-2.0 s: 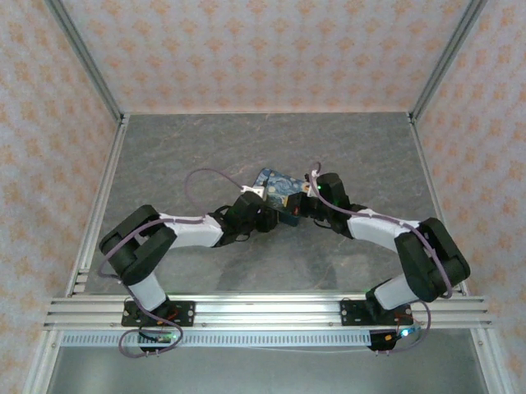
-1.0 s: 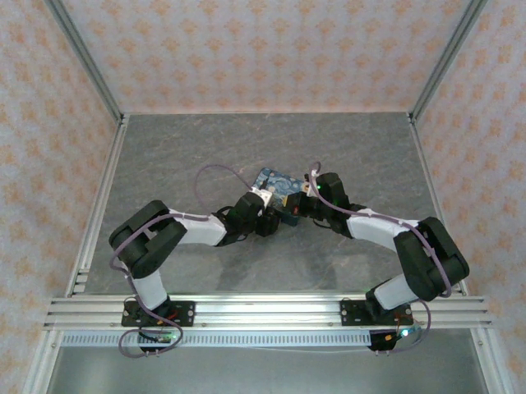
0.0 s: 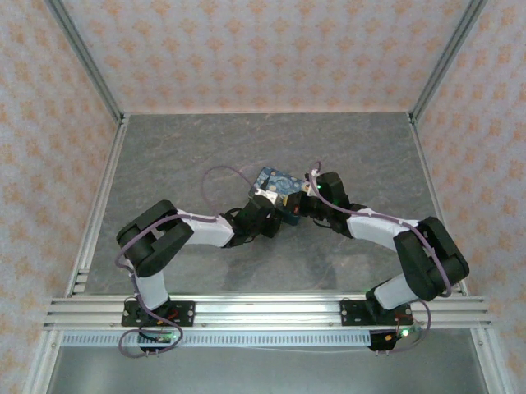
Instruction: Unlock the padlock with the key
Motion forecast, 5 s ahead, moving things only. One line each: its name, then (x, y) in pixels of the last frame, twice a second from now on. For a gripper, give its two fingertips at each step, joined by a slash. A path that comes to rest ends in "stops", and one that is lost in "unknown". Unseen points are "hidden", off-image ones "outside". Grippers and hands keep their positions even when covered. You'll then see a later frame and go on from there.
robot's left gripper: (271, 216)/(278, 219) (272, 217)/(278, 219) (276, 215)/(282, 215) (277, 215)/(283, 215) (277, 213)/(283, 211) stops
robot's right gripper: (286, 201)/(286, 201) (291, 202)/(291, 202) (300, 220)/(300, 220) (296, 228)/(296, 228) (289, 226)/(289, 226) (289, 217)/(289, 217) stops

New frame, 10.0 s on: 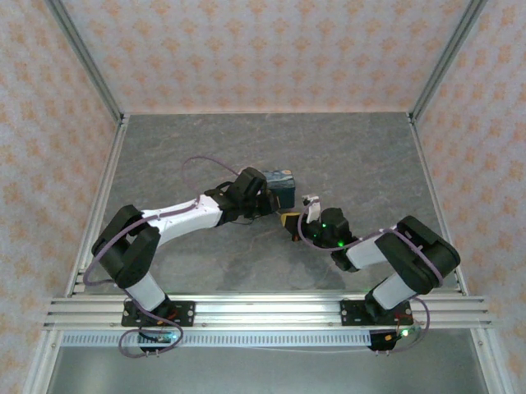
Starry Night tin box: (268, 190) (268, 190) (268, 190) (268, 190) (268, 190) (266, 189) (263, 188) (261, 187) (258, 185) stops
robot's right gripper: (283, 216)/(283, 216) (282, 215)/(282, 215) (282, 214)/(282, 214) (282, 212)/(282, 212) (281, 211)/(281, 211) (280, 209)/(280, 209) (278, 207)/(278, 207) (277, 206)/(277, 206) (274, 204)/(274, 204) stops

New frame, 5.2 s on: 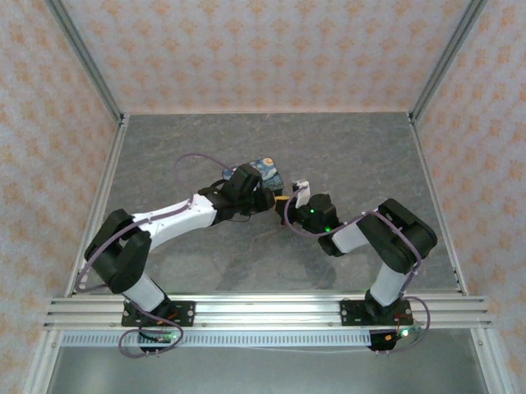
Starry Night tin box: (254, 185) (255, 185) (255, 185) (256, 184) (258, 188) (261, 192) stops
robot's left gripper: (266, 202)/(272, 200) (251, 189)/(269, 185) (268, 164)/(287, 165) (277, 179)/(294, 182) (274, 200)/(291, 203) (245, 189)/(273, 193) (232, 207)/(255, 212) (240, 212)/(257, 217) (242, 211)/(257, 216) (248, 211)/(258, 214) (251, 211)/(259, 214)
robot's right gripper: (275, 199)/(275, 199) (283, 196)/(283, 196) (310, 197)/(310, 197) (329, 200)/(329, 200) (330, 200)/(330, 200) (300, 198)/(300, 198) (266, 179)/(266, 179) (263, 180)/(263, 180) stops

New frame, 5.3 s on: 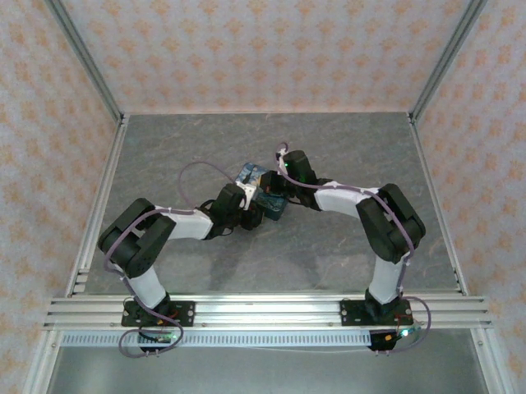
robot's left gripper: (253, 211)/(261, 214) (254, 211)/(260, 212) (255, 212)/(261, 212) (259, 206)/(265, 205) stops
robot's right gripper: (260, 181)/(260, 181) (262, 183)/(262, 183) (283, 202)/(283, 202) (289, 208)/(289, 208) (279, 219)/(279, 219) (272, 217)/(272, 217) (273, 212)/(273, 212) stops

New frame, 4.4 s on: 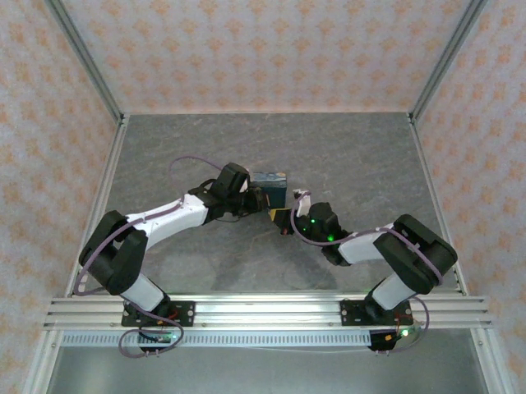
robot's left gripper: (261, 205)/(267, 203) (261, 205)/(267, 203) (260, 204)/(266, 202) (260, 202)/(265, 200) (260, 201)/(267, 198) (248, 207)/(262, 200) (241, 211)/(250, 204) (249, 213)/(256, 206) (251, 211)/(255, 206) (252, 208)/(252, 207) (251, 207)/(252, 206)
robot's right gripper: (272, 211)/(272, 211) (272, 210)/(272, 210) (270, 208)/(270, 208) (267, 203)/(267, 203) (268, 202)/(268, 202) (266, 213)/(266, 213) (262, 214)/(262, 214) (260, 213)/(260, 213) (259, 211)/(259, 211) (261, 208)/(266, 211) (271, 213)/(286, 205)

